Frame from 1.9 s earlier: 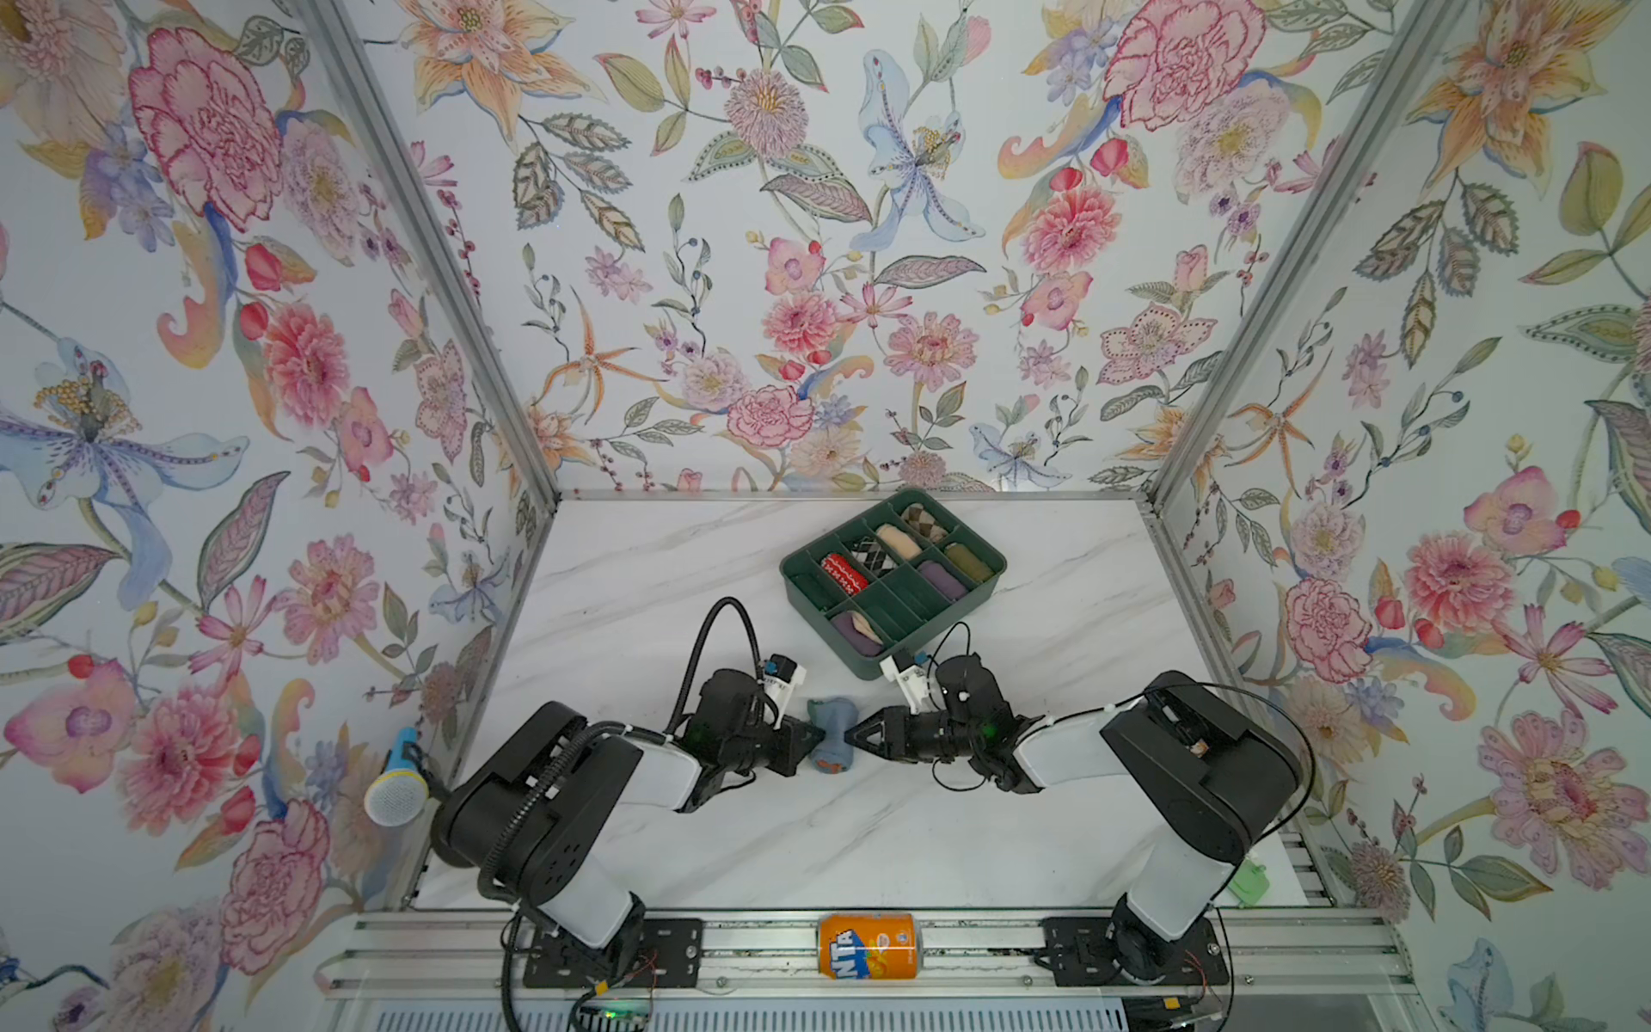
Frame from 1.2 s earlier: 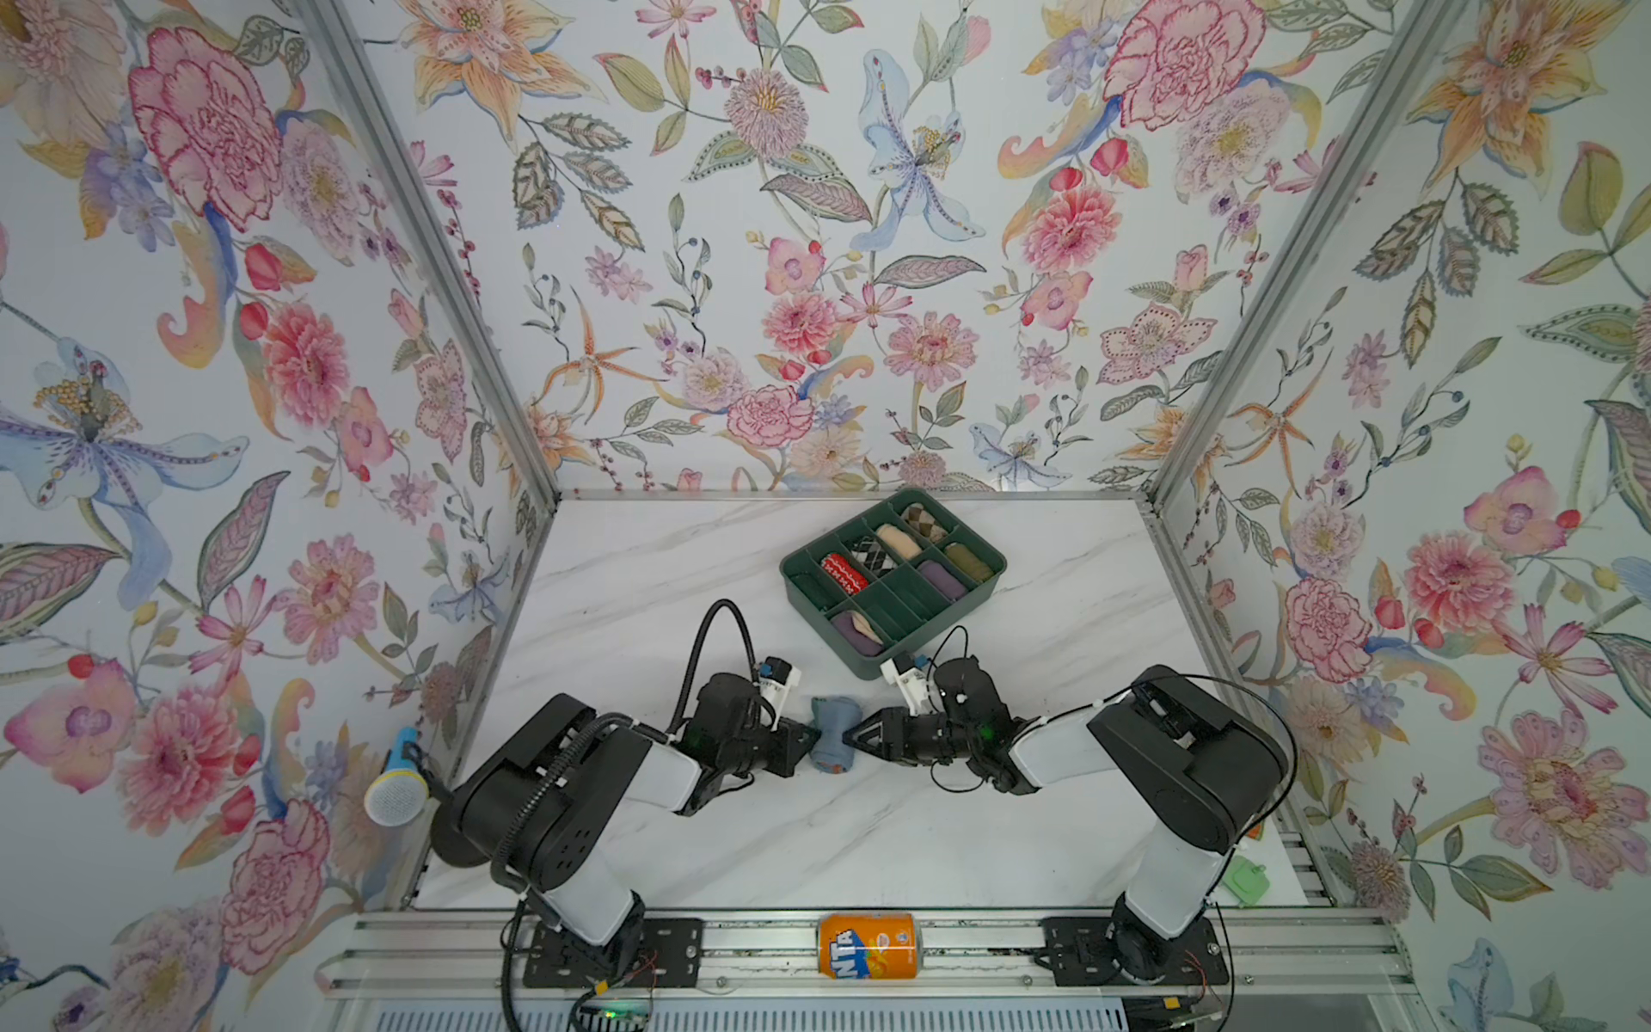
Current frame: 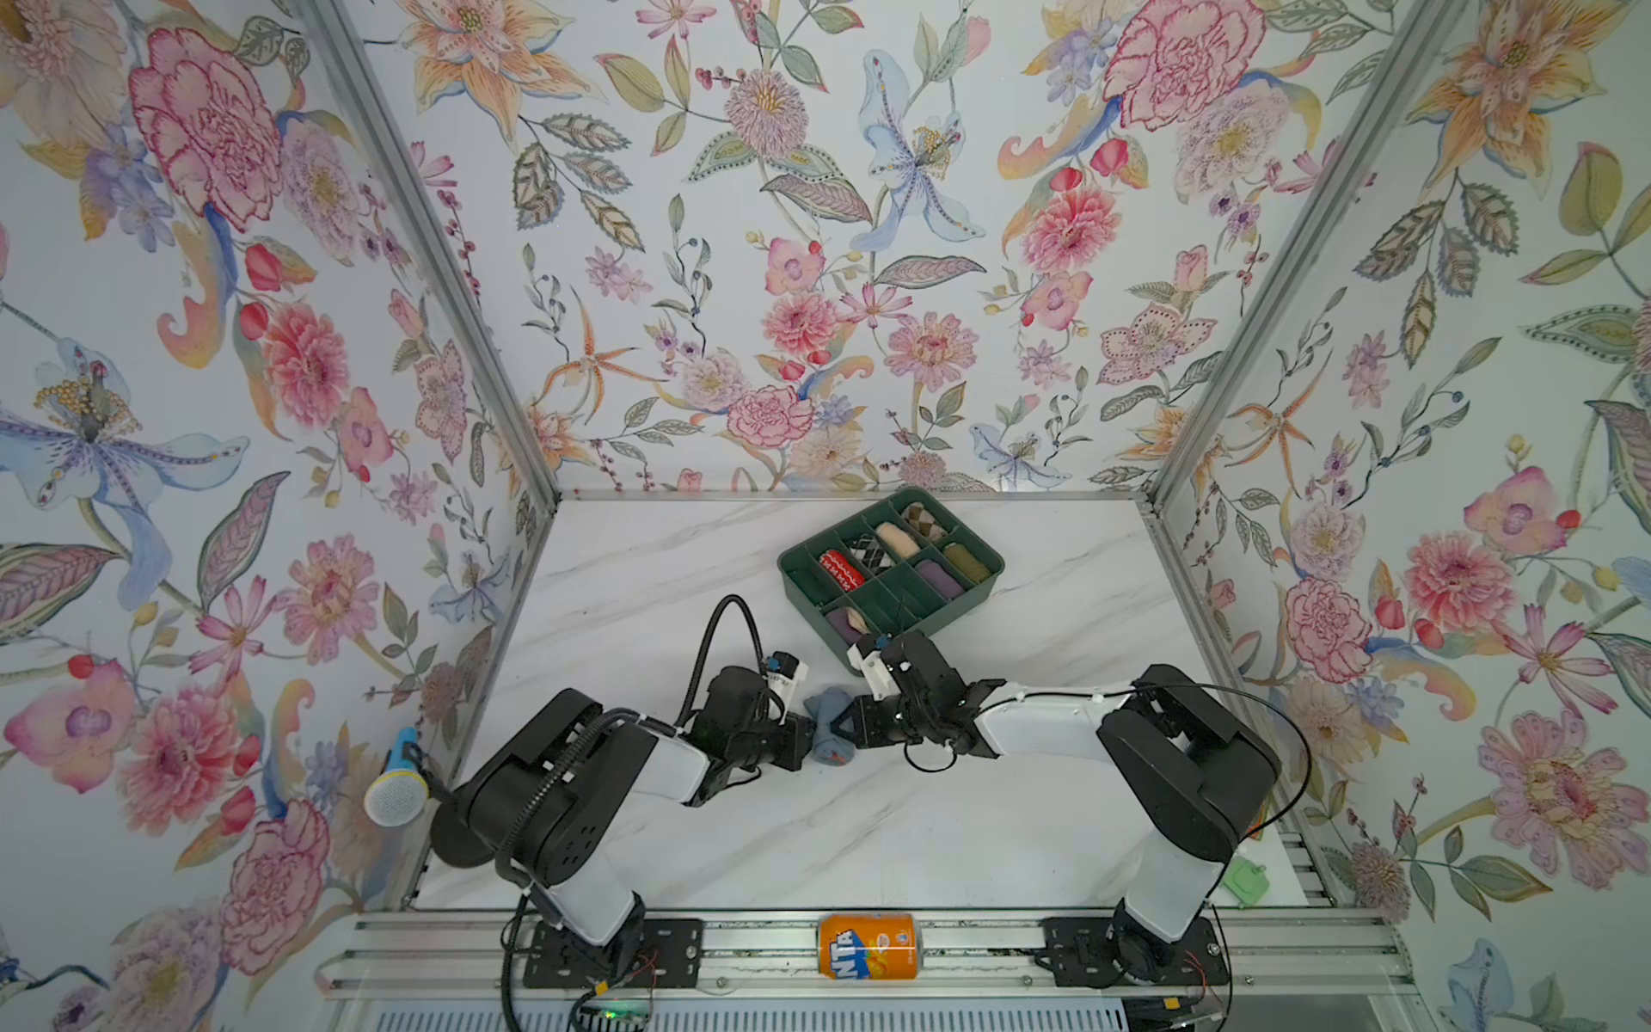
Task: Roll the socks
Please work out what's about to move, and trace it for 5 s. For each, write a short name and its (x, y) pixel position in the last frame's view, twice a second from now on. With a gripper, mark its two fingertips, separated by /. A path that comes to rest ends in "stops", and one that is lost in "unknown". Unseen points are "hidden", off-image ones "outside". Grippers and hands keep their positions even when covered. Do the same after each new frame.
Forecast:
blue-grey sock: (833, 725) (842, 734) (855, 746) (858, 750) (859, 751) (860, 751) (862, 751) (861, 748) (856, 745) (854, 745) (872, 693)
left gripper: (818, 730)/(815, 722) (802, 757)/(799, 747) (833, 748)/(831, 740) (846, 747)/(843, 738) (850, 748)/(848, 738) (851, 748)/(849, 738) (851, 748)/(849, 738) (851, 748)/(848, 738) (846, 745)/(844, 734) (830, 724)/(827, 715) (806, 691)/(802, 683)
right gripper: (831, 730)/(833, 722) (840, 739)/(842, 732) (850, 752)/(853, 744) (853, 753)/(856, 746) (854, 755)/(861, 737) (854, 755)/(867, 728) (854, 753)/(872, 725) (851, 753)/(869, 725) (848, 750)/(862, 728) (847, 751)/(855, 737) (867, 699)/(869, 692)

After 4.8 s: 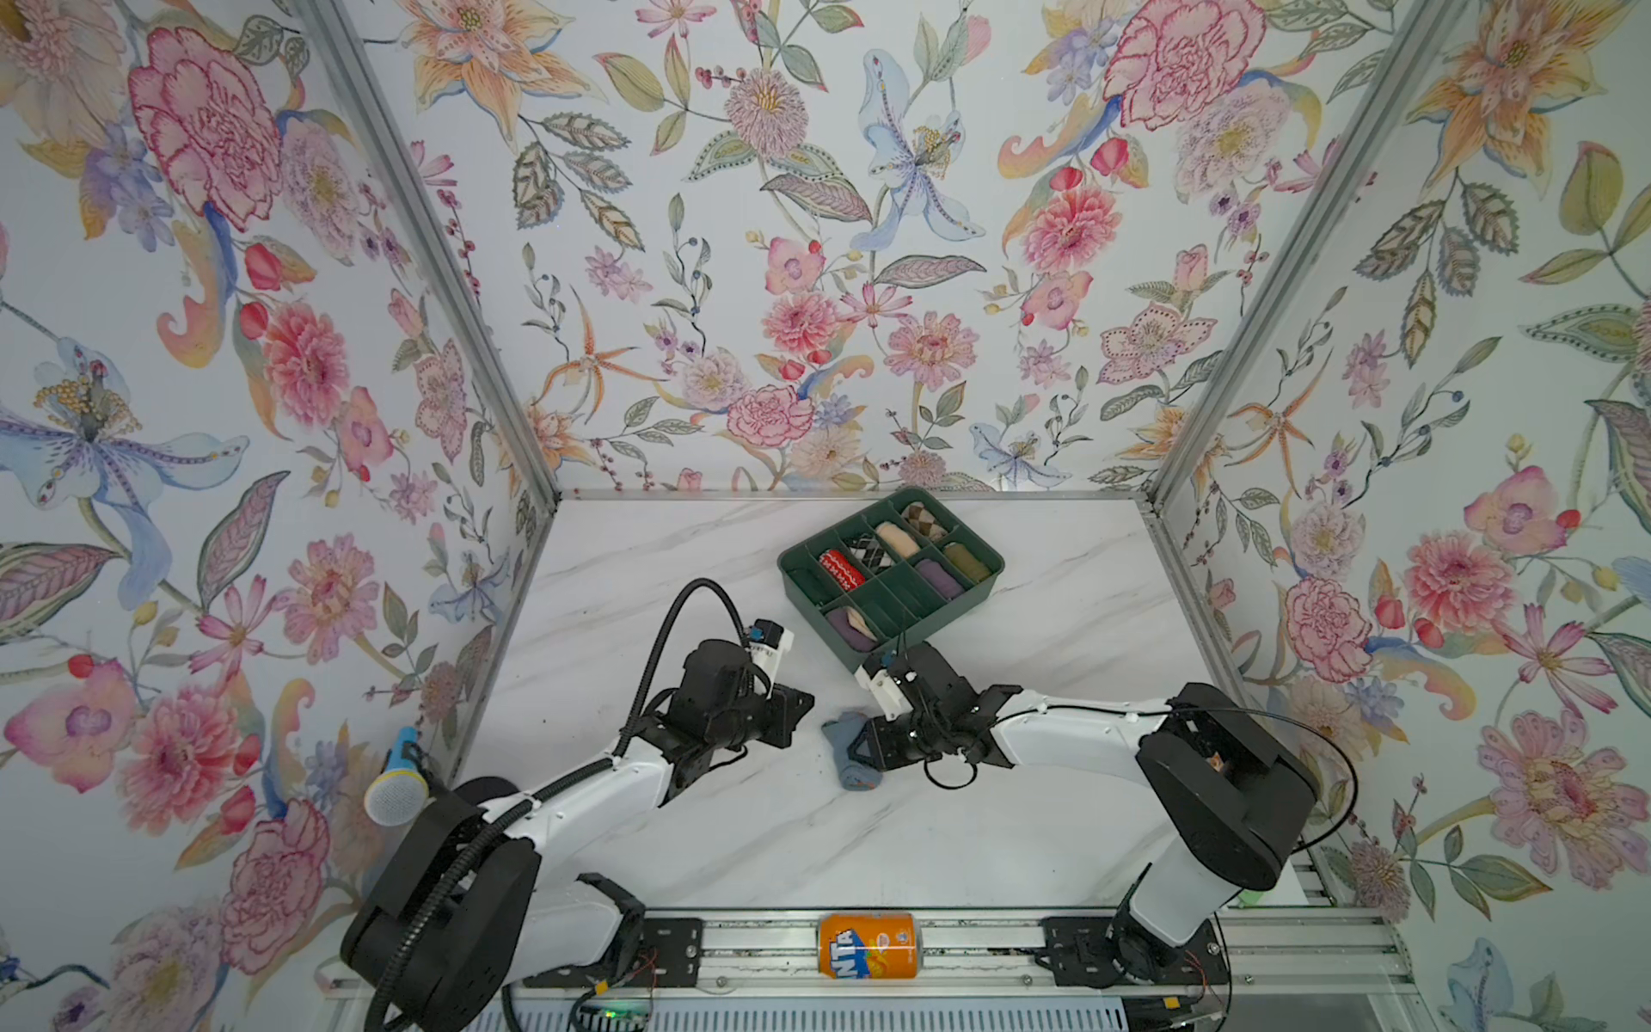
blue-grey sock: (854, 748) (893, 630) (916, 565) (893, 575) (887, 588) (881, 601) (882, 611) stops
left gripper: (815, 702)/(810, 694) (795, 679)/(792, 671) (797, 655)/(795, 648) (795, 658)/(792, 650) (795, 658)/(792, 650) (795, 658)/(792, 650) (795, 658)/(792, 650) (797, 658)/(795, 650) (795, 660)/(792, 653) stops
right gripper: (849, 753)/(851, 746) (887, 637)/(890, 630) (908, 568)/(911, 560) (885, 578)/(882, 573) (884, 593)/(879, 588) (883, 606)/(877, 601) (882, 619)/(875, 614) (882, 622)/(875, 617) (885, 622)/(875, 614) (885, 620)/(873, 610) (901, 611)/(888, 598)

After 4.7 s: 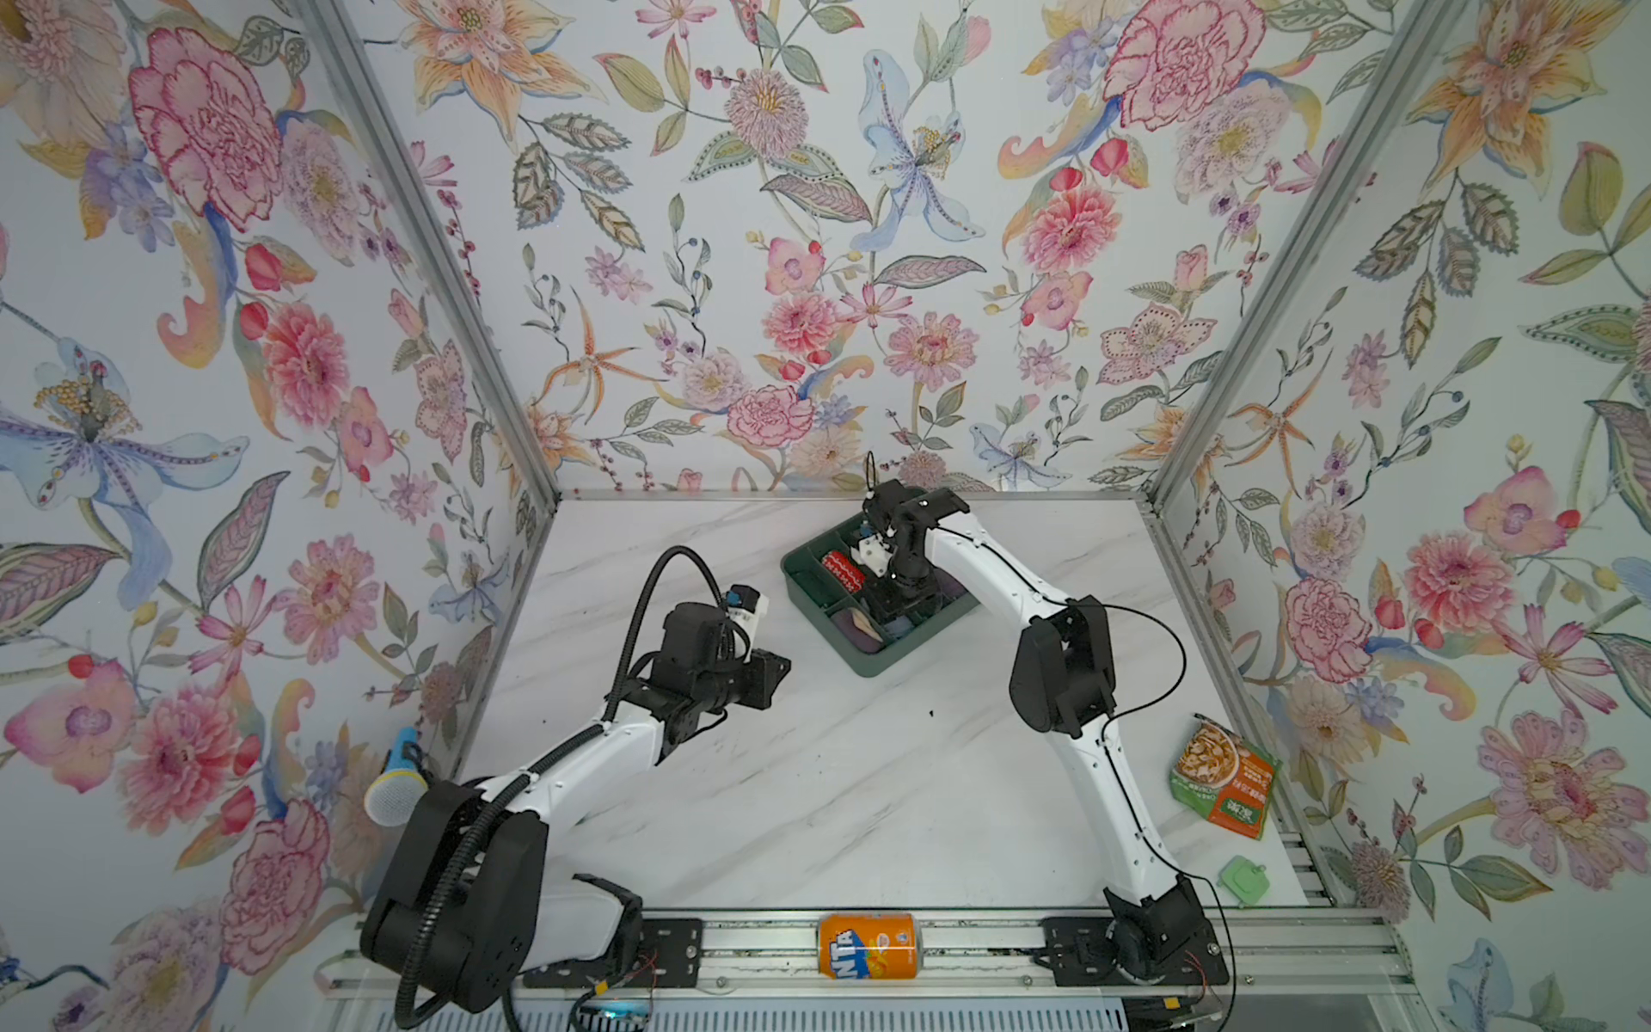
left gripper: (792, 666)/(789, 658) (783, 667)/(780, 659) (774, 668)/(771, 660) (761, 653)/(743, 645) (758, 648)/(735, 640) (731, 622)/(675, 620) (640, 612)/(568, 629) (642, 642)/(569, 655) (653, 641)/(581, 649) (660, 629)/(588, 634) (666, 619)/(593, 622)
right gripper: (885, 619)/(872, 609) (912, 606)/(899, 591) (939, 593)/(926, 573) (1071, 668)/(1078, 630) (1083, 676)/(1102, 632) (1064, 642)/(1121, 641) stops

